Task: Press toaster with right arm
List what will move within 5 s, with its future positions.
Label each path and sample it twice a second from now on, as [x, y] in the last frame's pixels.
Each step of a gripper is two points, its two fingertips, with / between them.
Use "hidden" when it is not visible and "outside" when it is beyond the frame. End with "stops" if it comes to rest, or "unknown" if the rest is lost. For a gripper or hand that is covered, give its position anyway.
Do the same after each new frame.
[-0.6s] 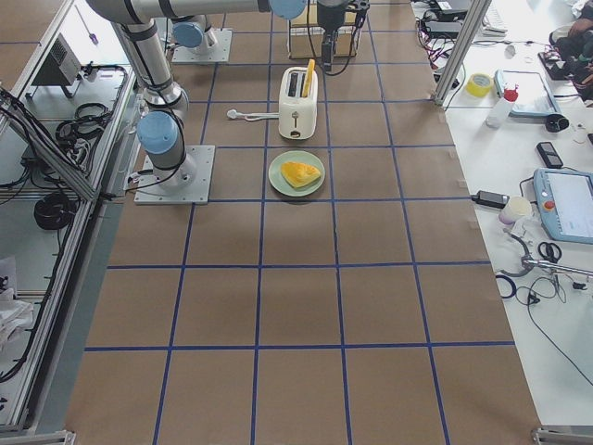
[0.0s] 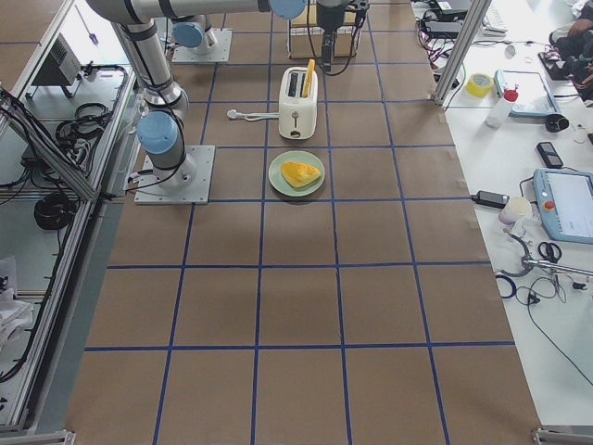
robot gripper: [325, 71]/[328, 71] [319, 73]/[322, 73] [313, 79]/[316, 79] [306, 94]/[309, 94] [299, 109]/[302, 109] [296, 118]/[298, 118] [296, 119]/[298, 119] [296, 121]/[298, 121] [296, 122]/[298, 122] [296, 126]/[298, 126] [296, 130]/[298, 130]

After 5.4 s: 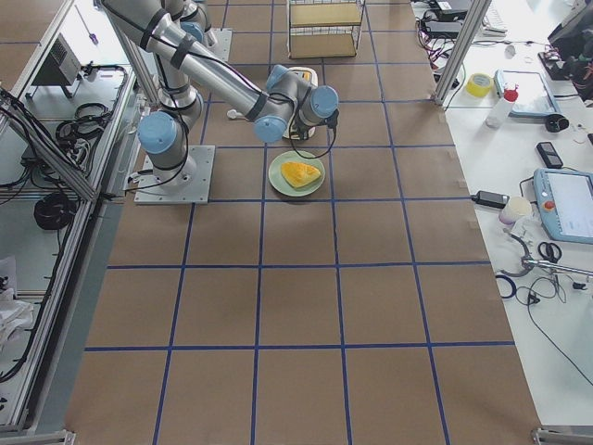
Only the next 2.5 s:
robot gripper: [296, 133]/[298, 133] [296, 133]/[298, 133] [303, 128]/[306, 128] [313, 111]/[316, 111] [324, 90]/[327, 90] [334, 71]/[336, 71]

